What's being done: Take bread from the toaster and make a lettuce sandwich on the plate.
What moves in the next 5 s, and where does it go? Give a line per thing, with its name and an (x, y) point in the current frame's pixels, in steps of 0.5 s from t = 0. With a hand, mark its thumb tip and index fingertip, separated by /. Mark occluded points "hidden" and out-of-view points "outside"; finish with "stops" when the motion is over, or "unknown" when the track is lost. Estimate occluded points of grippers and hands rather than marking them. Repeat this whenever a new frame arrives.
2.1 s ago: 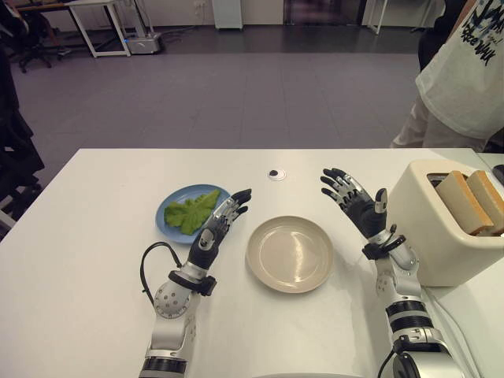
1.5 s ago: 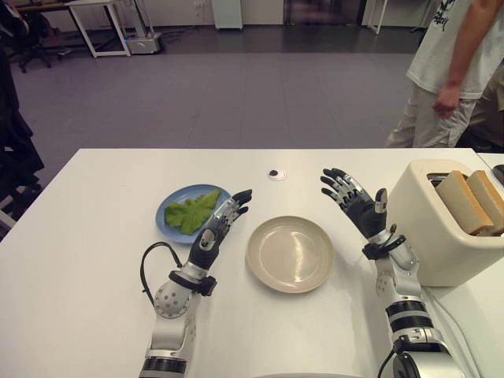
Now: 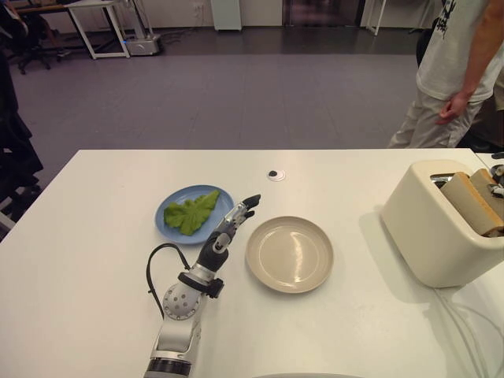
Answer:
white bread slice: (491, 202) (482, 168) (404, 165) (299, 238) (290, 254) stops
green lettuce leaf: (191, 212) (191, 212) (191, 212) (191, 211) (191, 209) (198, 206) (265, 184) (274, 212) (283, 239) (287, 250) (287, 250)
left robot hand: (219, 246)/(260, 196) (219, 247)/(260, 197) (206, 238)/(241, 187) (186, 227)/(205, 181) (187, 230)/(184, 199) (186, 214)/(189, 184) (243, 200)/(254, 152) (259, 227)/(264, 176) (275, 254)/(275, 200) (272, 258)/(273, 206) (256, 246)/(264, 201)
right robot hand: (491, 189)/(494, 170) (481, 187)/(486, 173) outside (301, 207)/(295, 196) (299, 210)/(283, 194) (300, 210)/(283, 192) (313, 201)/(298, 181) (324, 190)/(308, 161) (336, 180)/(317, 142) (387, 187)/(379, 152) (464, 206)/(476, 182)

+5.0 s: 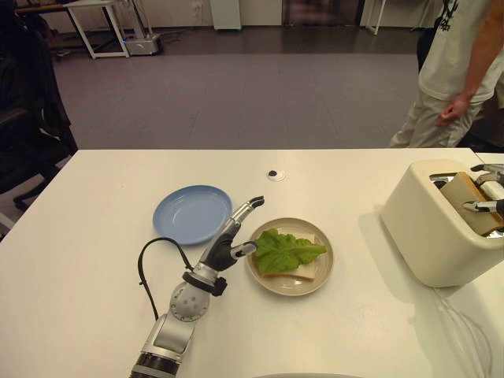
white bread slice: (290, 255) (290, 255) (290, 255) (291, 257) (292, 259) (293, 259) (293, 259) (293, 260) (291, 242) (287, 211) (287, 205)
white bread slice: (470, 206) (461, 188) (421, 135) (344, 203) (298, 243) (296, 244) (293, 246) (291, 246) (288, 228) (284, 199) (283, 193)
green lettuce leaf: (287, 250) (287, 250) (287, 250) (288, 252) (289, 254) (290, 255) (289, 255) (288, 256) (285, 238) (282, 208) (281, 202)
beige plate: (290, 256) (290, 256) (290, 256) (291, 258) (293, 259) (294, 260) (294, 260) (293, 261) (290, 242) (286, 210) (285, 204)
left robot hand: (256, 246)/(264, 201) (259, 251)/(266, 205) (256, 248)/(262, 202) (257, 251)/(263, 201) (271, 273)/(278, 218) (292, 310)/(303, 251) (292, 315)/(305, 260) (259, 315)/(267, 287) (246, 297)/(250, 288) (261, 264)/(265, 256) (219, 256)/(254, 207)
right robot hand: (464, 206)/(476, 182) (462, 181)/(466, 161) (446, 124)/(451, 96) (354, 187)/(352, 168) (298, 225)/(291, 211) (299, 210)/(291, 197) (330, 213)/(310, 191) (355, 282)/(339, 265) (336, 291)/(330, 279) (306, 258)/(303, 236) (361, 210)/(327, 184)

